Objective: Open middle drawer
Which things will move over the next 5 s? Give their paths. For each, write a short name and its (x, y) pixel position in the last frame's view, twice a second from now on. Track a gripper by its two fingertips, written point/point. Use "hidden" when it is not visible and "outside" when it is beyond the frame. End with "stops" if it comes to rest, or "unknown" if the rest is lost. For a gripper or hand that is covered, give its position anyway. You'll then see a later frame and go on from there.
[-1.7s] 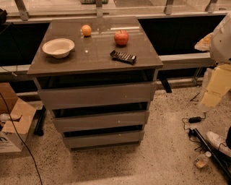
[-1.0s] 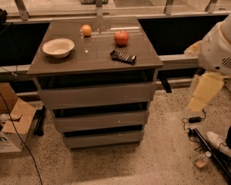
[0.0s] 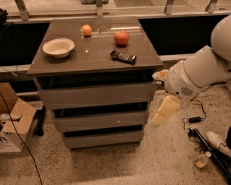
robot gripper: (153, 76)/(153, 126) (147, 79)/(145, 129) (138, 87)/(138, 133) (129, 97)/(130, 139) (127, 104)/(129, 144) (128, 108)/(127, 147) (130, 115)/(127, 152) (132, 120)/(127, 155) (131, 119)/(126, 154) (129, 112)/(123, 145) (127, 108)/(121, 138)

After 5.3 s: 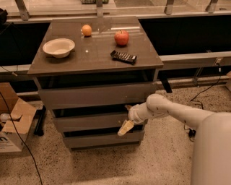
grey drawer: (101, 118) (101, 118) (101, 119) (101, 121) (101, 122) (101, 122) (101, 122) (101, 122) (101, 122) (101, 125) (101, 127)
robot gripper: (126, 106)/(119, 135) (123, 107)/(117, 132) (120, 109)/(116, 126) (119, 114)/(117, 125) (119, 116)/(118, 124) (120, 117)/(120, 124) (120, 116)/(120, 124) (126, 111)/(121, 132) (126, 112)/(121, 135) (124, 120)/(122, 134) (125, 124)/(123, 135)

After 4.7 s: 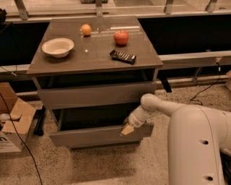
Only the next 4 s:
grey drawer: (101, 126) (102, 127) (102, 128) (102, 128) (101, 129) (102, 131) (102, 132) (102, 134) (102, 137)
robot gripper: (124, 123)/(122, 133) (125, 124)/(123, 135) (128, 121)/(124, 140) (130, 117)/(125, 145) (130, 117)/(126, 148) (128, 131)/(127, 145) (128, 135)/(127, 146) (129, 136)/(127, 152) (132, 133)/(127, 167)

